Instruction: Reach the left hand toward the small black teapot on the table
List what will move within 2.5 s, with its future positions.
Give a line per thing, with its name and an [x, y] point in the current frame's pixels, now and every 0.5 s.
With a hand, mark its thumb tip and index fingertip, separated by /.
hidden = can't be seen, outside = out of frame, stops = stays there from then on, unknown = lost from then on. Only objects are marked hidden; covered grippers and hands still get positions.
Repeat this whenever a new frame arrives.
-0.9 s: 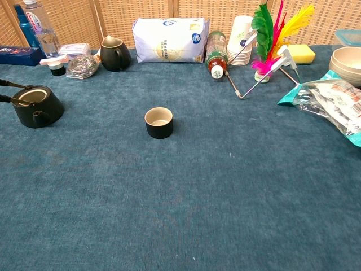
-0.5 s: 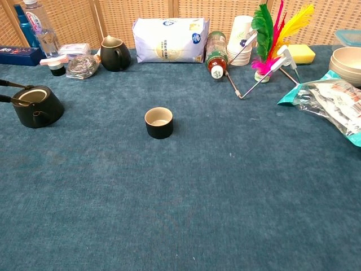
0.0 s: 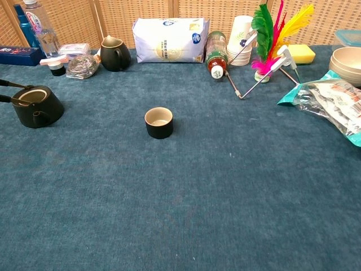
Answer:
small black teapot with handle: [37, 106] [37, 106] [40, 104] [39, 104] [31, 103] [23, 102]
left robot hand: outside [0, 76]/[26, 51] [10, 92]/[25, 75] [11, 100]/[17, 89] [4, 85]/[8, 76] [3, 66]/[10, 58]

